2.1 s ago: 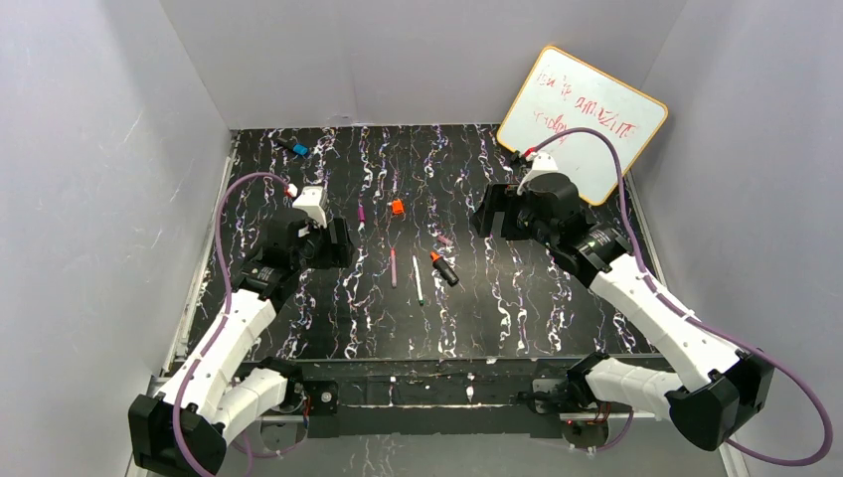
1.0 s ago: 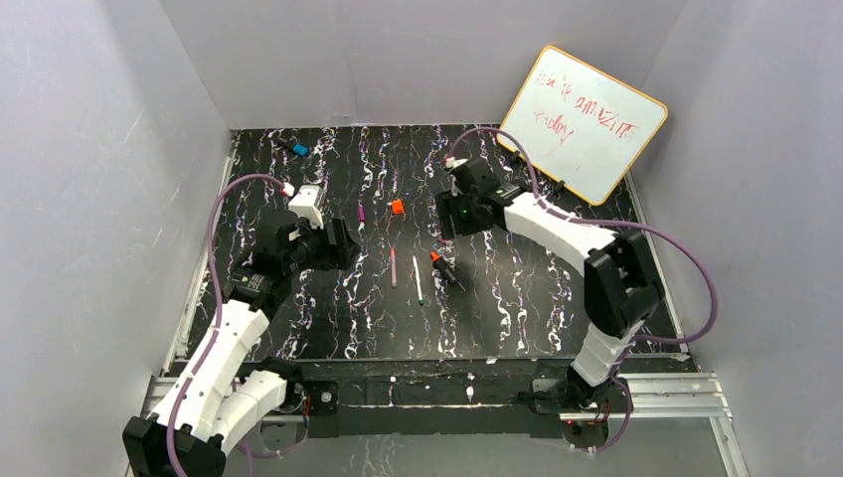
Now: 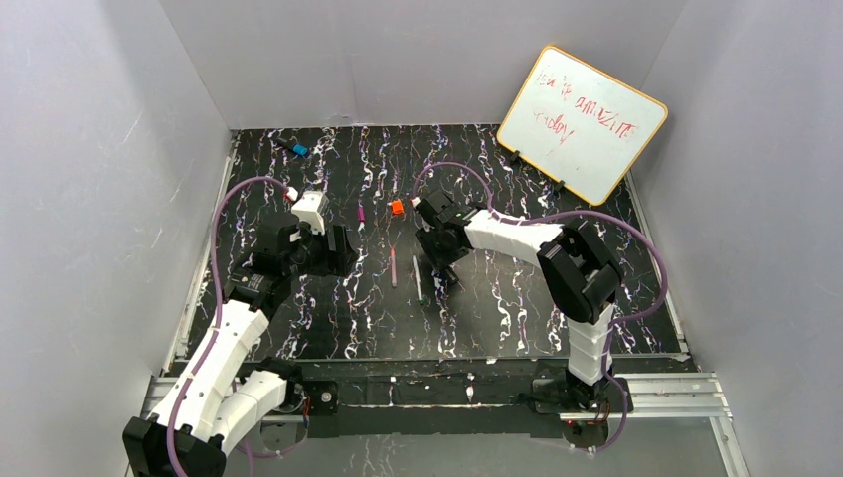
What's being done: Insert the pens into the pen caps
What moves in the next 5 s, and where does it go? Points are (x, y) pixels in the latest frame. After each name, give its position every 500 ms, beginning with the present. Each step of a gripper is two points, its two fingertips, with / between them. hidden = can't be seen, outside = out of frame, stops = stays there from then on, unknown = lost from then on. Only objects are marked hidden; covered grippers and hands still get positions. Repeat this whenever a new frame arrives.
black highlighter with orange tip: (444, 268) (444, 268) (441, 249) (424, 217) (393, 216) (378, 225) (370, 233) (366, 233) (361, 241) stops
robot's left gripper: (331, 252)/(357, 253) (330, 251)/(356, 253) (333, 249)/(358, 250) (354, 261)/(370, 258) (367, 251)/(382, 250) (377, 255)/(391, 256) (377, 249)/(392, 250) (387, 248)/(388, 248) (379, 256)/(380, 256) (374, 268)/(375, 268) (375, 270)/(377, 270)
robot's right gripper: (435, 268)/(450, 261) (431, 267)/(445, 261) (436, 267)/(446, 262) (414, 196)/(426, 196) (383, 219)/(396, 219) (371, 214)/(384, 214) (365, 223)/(378, 223) (366, 224)/(379, 224) (372, 189)/(408, 188) (396, 174)/(426, 173) (385, 200)/(409, 192)

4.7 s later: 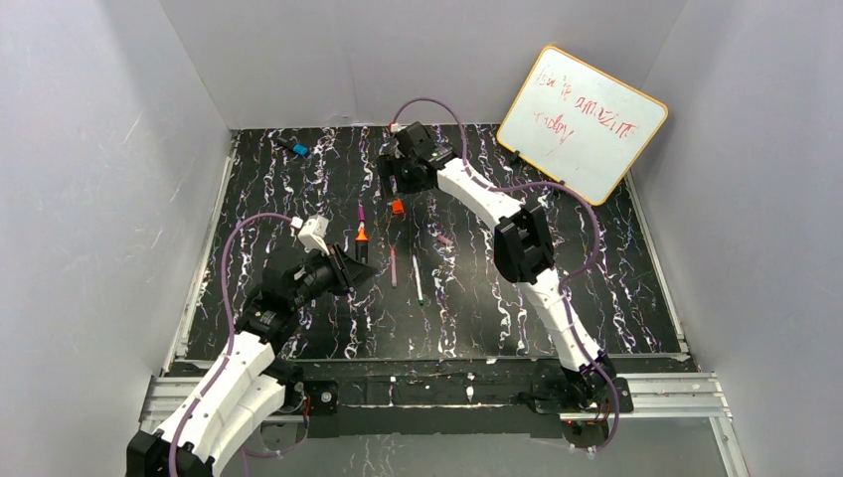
black highlighter with orange tip: (362, 245) (363, 247) (364, 248) (364, 248) (362, 246) (363, 241) (367, 236) (367, 234) (367, 227) (369, 221) (376, 221)
orange highlighter cap: (396, 207) (396, 207) (396, 207) (396, 207) (392, 199) (385, 192) (372, 203) (365, 214) (369, 203) (373, 195) (378, 197)
robot's left gripper: (375, 269)/(377, 269) (376, 271)/(378, 271) (377, 271)/(378, 271) (377, 271)/(378, 271) (373, 268)/(375, 268) (379, 260)/(380, 260) (383, 254)/(384, 254) (382, 253)/(383, 253) (384, 242)/(385, 243) (385, 231)/(387, 232) (392, 241)/(393, 243)
robot's right gripper: (384, 195)/(411, 190) (381, 205)/(403, 196) (386, 206)/(406, 200) (388, 203)/(398, 200) (403, 209)/(412, 207) (383, 169)/(394, 167) (363, 192)/(374, 189) (356, 203)/(368, 199) (362, 213)/(370, 210) (370, 220)/(392, 211) (404, 179)/(434, 161)

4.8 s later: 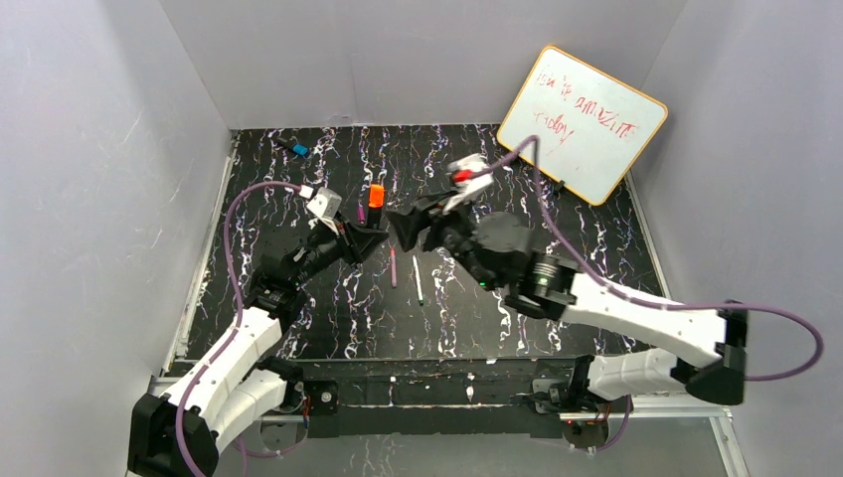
black highlighter with orange tip: (374, 219) (379, 225) (382, 230) (380, 231) (379, 231) (379, 231) (379, 231) (378, 231) (381, 230) (387, 231) (390, 233)
orange highlighter cap: (377, 195) (381, 202) (384, 208) (383, 209) (382, 209) (382, 209) (380, 211) (379, 211) (382, 210) (388, 211) (393, 213)
robot's left gripper: (385, 231)/(387, 232) (393, 243)/(394, 244) (395, 245)/(395, 246) (392, 244)/(393, 245) (392, 244)/(393, 245) (391, 245)/(393, 246) (391, 244)/(392, 246) (391, 244)/(392, 246) (396, 244)/(397, 245) (402, 248)/(403, 250) (405, 249)/(405, 251)
robot's right gripper: (385, 211)/(415, 198) (405, 166)/(431, 155) (368, 160)/(391, 149) (352, 206)/(376, 195) (358, 203)/(376, 195) (359, 199)/(376, 192) (362, 199)/(375, 193) (367, 201)/(372, 198) (367, 201)/(372, 197) (375, 208)/(376, 202) (377, 212)/(378, 206)

